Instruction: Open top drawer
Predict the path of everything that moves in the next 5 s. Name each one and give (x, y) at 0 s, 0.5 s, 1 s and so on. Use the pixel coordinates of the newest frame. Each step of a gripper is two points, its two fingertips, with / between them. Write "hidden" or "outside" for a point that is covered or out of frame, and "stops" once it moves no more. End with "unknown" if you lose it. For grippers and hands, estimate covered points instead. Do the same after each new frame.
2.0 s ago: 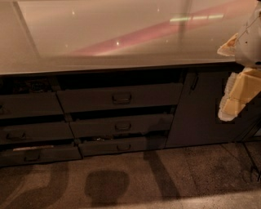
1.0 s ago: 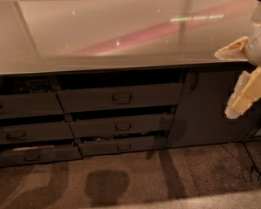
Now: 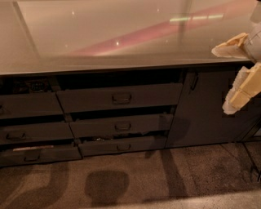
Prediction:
gripper: (212, 51)/(227, 112) (205, 66)/(213, 112) (199, 79)/(204, 114) (198, 79)/(203, 114) (194, 76)/(194, 116) (191, 74)/(187, 119) (194, 76)/(191, 121) (191, 75)/(195, 121) (189, 76)/(197, 125) (188, 79)/(198, 130) (186, 81)/(199, 135)

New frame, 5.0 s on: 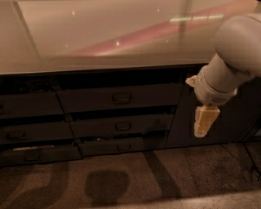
gripper: (186, 81)/(199, 135) (185, 86)/(196, 141) (183, 88)/(194, 140) (182, 91)/(192, 138) (181, 94)/(190, 136) (176, 95)/(186, 134) (166, 91)/(177, 132) (166, 92)/(177, 132) (166, 92)/(179, 132) (166, 92)/(180, 132) (166, 91)/(181, 130)

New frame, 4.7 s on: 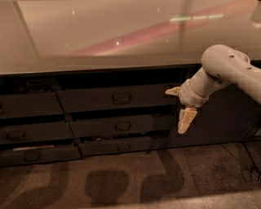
gripper: (166, 92)/(181, 132) (166, 91)/(180, 130) (168, 88)/(182, 125) (172, 84)/(184, 120) (173, 87)/(185, 125) (173, 91)/(185, 132) (174, 90)/(185, 129) (175, 86)/(184, 121) (175, 82)/(183, 116) (174, 80)/(182, 115) (169, 80)/(178, 114)

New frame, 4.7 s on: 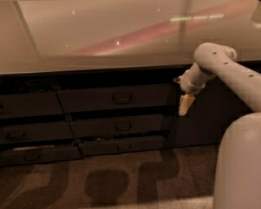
gripper: (173, 80)/(181, 114) (166, 80)/(176, 114) (160, 80)/(171, 113) (155, 80)/(168, 113) (157, 80)/(169, 113) (158, 80)/(169, 113) (158, 80)/(169, 113) (158, 80)/(169, 112) (153, 74)/(164, 107) (154, 75)/(164, 108) (157, 80)/(166, 111)

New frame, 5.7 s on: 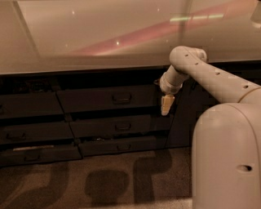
dark gray drawer: (120, 96) (120, 96) (120, 96) (120, 96) (120, 96) (120, 97) (120, 97) (120, 101) (119, 102) (120, 103) (120, 104)
gripper: (154, 82)/(164, 114) (154, 83)/(164, 116) (154, 83)/(162, 113) (154, 83)/(159, 106) (154, 83)/(156, 99) (154, 83)/(156, 99) (154, 83)/(156, 99) (157, 88)/(159, 98) (156, 89)/(159, 99) (157, 90)/(159, 100) (157, 91)/(159, 102)

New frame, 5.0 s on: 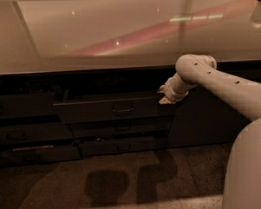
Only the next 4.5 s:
dark gray drawer: (120, 104) (120, 104) (119, 105) (120, 105) (120, 106) (120, 107) (120, 108) stops
gripper: (157, 91)/(159, 102) (157, 92)/(159, 103) (157, 93)/(159, 104) (158, 94)/(160, 105) (158, 95)/(160, 106) (158, 97)/(161, 108) (158, 98)/(161, 109) (158, 99)/(161, 110) stops

